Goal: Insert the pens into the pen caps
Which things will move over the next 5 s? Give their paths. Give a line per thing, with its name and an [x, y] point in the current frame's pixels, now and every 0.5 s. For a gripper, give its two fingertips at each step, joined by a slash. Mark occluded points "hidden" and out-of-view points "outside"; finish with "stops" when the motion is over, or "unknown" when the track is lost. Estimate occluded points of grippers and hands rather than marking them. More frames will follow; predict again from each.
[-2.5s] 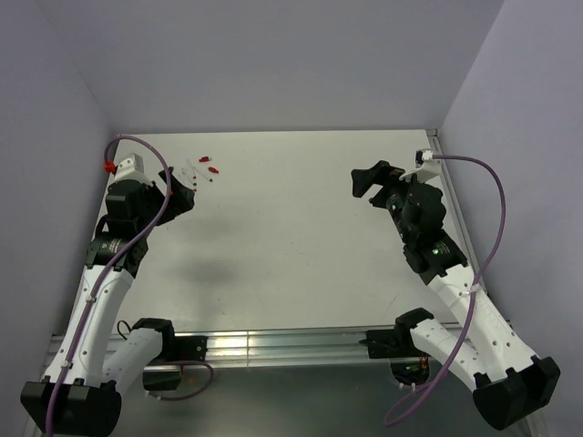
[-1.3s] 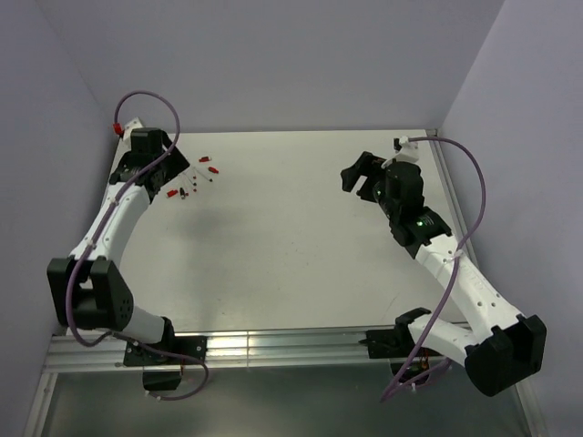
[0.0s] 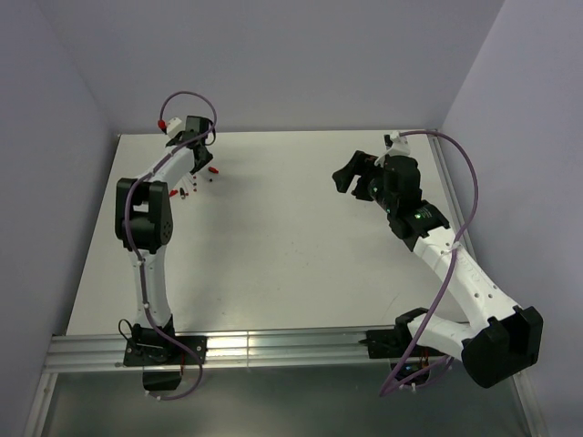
white pen with black tip: [202, 174] [202, 174] [202, 174] [202, 174] [202, 174] [202, 174] [205, 170] [220, 163] [260, 173] [278, 180] [288, 186]
robot's left gripper: [193, 168]/[201, 161] [193, 172]/[200, 166] [195, 173]/[202, 167] [196, 172]/[201, 168] [197, 173]/[201, 169] [198, 172]/[198, 172] [199, 167]/[199, 167] [219, 157]/[219, 157] [256, 165]/[256, 165] [277, 171]/[277, 171] [287, 178]/[287, 178]
robot's right gripper: [335, 175]/[358, 180] [333, 176]/[356, 180] [334, 176]/[356, 180] [334, 176]/[356, 180] [334, 176]/[356, 180] [334, 177]/[355, 181] [331, 174]/[350, 177] [308, 181]/[320, 183] [297, 188]/[302, 189] [286, 194]/[292, 195] [283, 195]/[289, 196]

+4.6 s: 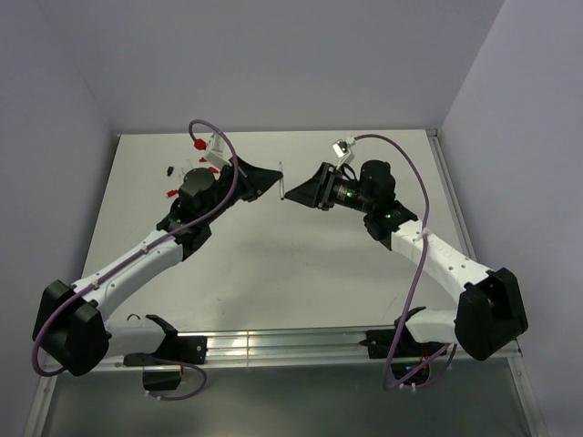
white pen with black tip: [281, 181] [290, 188] [295, 188] [295, 188] [297, 192] [304, 197] [304, 203] [302, 206] stops
robot's left gripper: [279, 172]/[279, 172] [288, 179]/[288, 179] [294, 180]/[294, 180] [294, 180]/[294, 180] [283, 182]/[286, 181] [229, 163]/[234, 159] [178, 154]/[184, 151] [185, 158]/[191, 155] [180, 183]/[185, 181] [159, 163]/[168, 159] [165, 180]/[172, 177]
robot's right gripper: [285, 195]/[290, 196] [283, 195]/[289, 196] [281, 197]/[285, 198] [282, 197]/[283, 197] [285, 200]/[285, 200] [293, 206]/[294, 206] [294, 213]/[295, 213] [293, 216]/[294, 216] stops

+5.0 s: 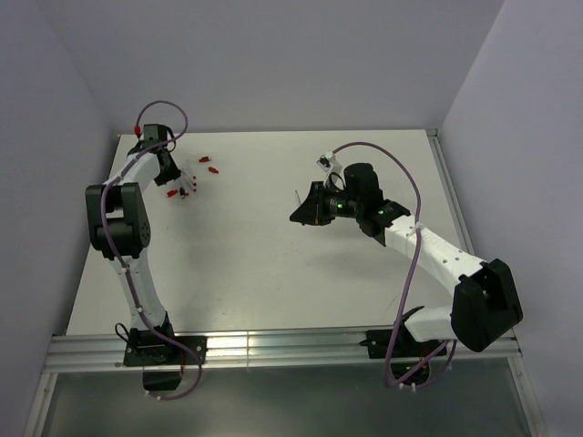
white pen with black tip: [300, 208] [300, 208] [300, 208] [300, 208] [300, 208] [300, 208] [300, 208] [300, 208] [300, 208] [283, 217] [246, 234]
black pen cap: [182, 193] [182, 193] [182, 193] [182, 193] [182, 193] [182, 193] [182, 193] [182, 193] [183, 193] [191, 189] [210, 180]
robot's left gripper: [166, 182]/[173, 179] [172, 184]/[180, 181] [175, 186]/[182, 184] [177, 191]/[183, 189] [177, 192]/[183, 189] [178, 192]/[184, 190] [179, 192]/[185, 189] [180, 193]/[185, 191] [182, 192]/[184, 191] [188, 179]/[190, 178] [213, 180]/[215, 179]
robot's right gripper: [291, 218]/[292, 218] [291, 218]/[292, 218] [291, 218]/[292, 218] [291, 218]/[292, 218] [291, 218]/[292, 218] [291, 218]/[292, 218] [291, 218]/[292, 218] [291, 218]/[292, 218] [291, 218]/[292, 218] [285, 223]/[286, 223] [230, 249]/[231, 248]

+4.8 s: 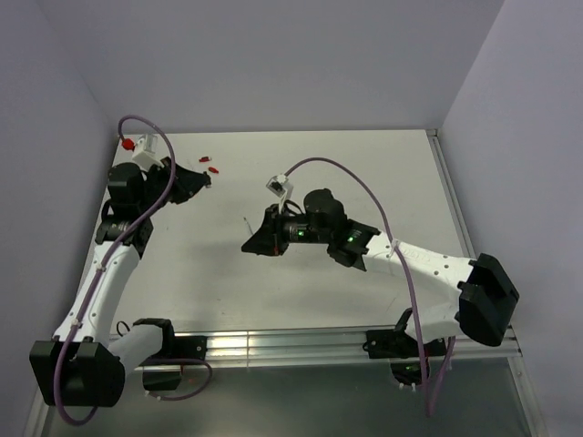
white pen with black tip: [251, 235] [235, 233] [266, 221] [326, 195] [337, 197] [337, 199] [339, 200] [342, 202] stops
black pen cap: [207, 180] [218, 179] [225, 186] [269, 235] [270, 237] hidden hidden hidden hidden [267, 234] [269, 232]
robot's left gripper: [205, 177]/[207, 176] [217, 176]/[217, 176] [224, 183]/[226, 182] [270, 232]/[272, 233] [265, 230]/[267, 231] [256, 229]/[269, 235] [272, 218]/[280, 214] [278, 235]/[284, 224] [263, 239]/[268, 228] [259, 234]/[262, 224] [262, 232]/[266, 224]
robot's right gripper: [243, 246]/[244, 245] [225, 245]/[225, 245] [254, 229]/[255, 229] [313, 199]/[314, 199] [321, 201]/[322, 201] [322, 203]/[323, 203] [324, 204]/[325, 204] [327, 207]/[328, 207] stops

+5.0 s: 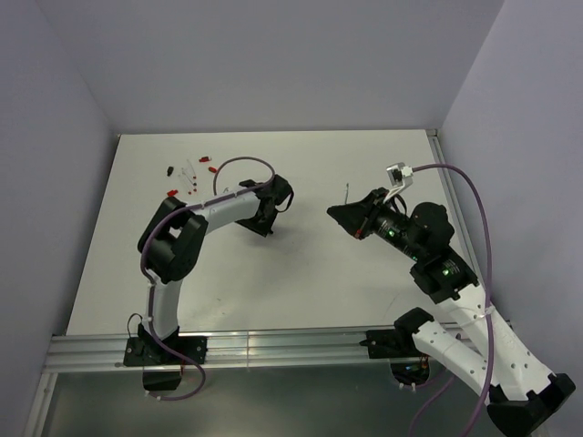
white pen with black tip: [345, 204] [345, 209] [342, 210] [326, 212] [275, 221] [249, 227] stops
black pen cap: [269, 232] [269, 232] [265, 229] [247, 214] [245, 204] [241, 195] [239, 193] [240, 195] [241, 197] [243, 200] [245, 202]
robot's left gripper: [262, 232]/[266, 223] [262, 232]/[267, 226] [265, 230]/[265, 229] [240, 197]/[240, 197] [236, 181]/[236, 181] [241, 190]/[241, 190] [237, 188]/[238, 188] [238, 189]/[238, 189] [240, 192]/[240, 192] [243, 194]/[243, 194] [244, 195]/[244, 195]
robot's right gripper: [329, 208]/[330, 208] [329, 213]/[330, 213] [327, 214]/[328, 214] [305, 222]/[306, 222] [256, 237]/[257, 237] [234, 238]/[235, 238] stops

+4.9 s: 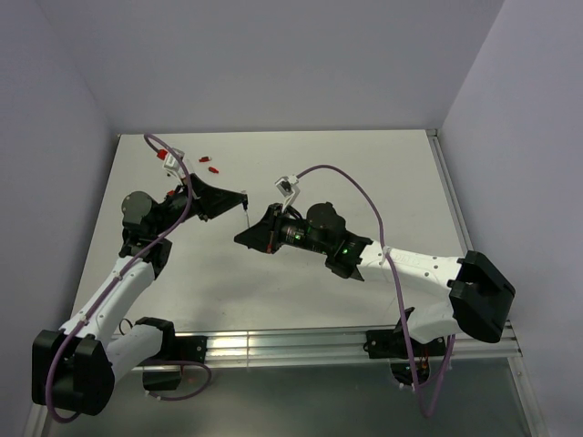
white pen with black tip: [249, 227] [249, 227] [251, 229] [254, 231] [258, 224] [263, 217] [274, 199] [284, 171] [300, 172] [308, 188] [309, 190]
black pen cap: [245, 201] [246, 205] [248, 209] [250, 210] [253, 203] [262, 198] [274, 180] [284, 152] hidden hidden [309, 178]
robot's left gripper: [244, 195]/[244, 195] [245, 197]/[245, 197] [247, 204]/[247, 204] [250, 209]/[250, 209] [254, 202]/[254, 202] [259, 203]/[259, 203] [260, 187]/[262, 187] [224, 162]/[231, 159] [212, 176]/[219, 173] [207, 183]/[216, 179] [196, 176]/[210, 168]
robot's right gripper: [235, 238]/[236, 238] [235, 237]/[236, 237] [237, 239]/[238, 238] [243, 241]/[244, 240] [248, 233]/[249, 232] [249, 234]/[250, 233] [252, 221]/[253, 221] [270, 188]/[271, 188] [296, 181]/[298, 181] [303, 202]/[315, 202] [301, 169]/[330, 171]

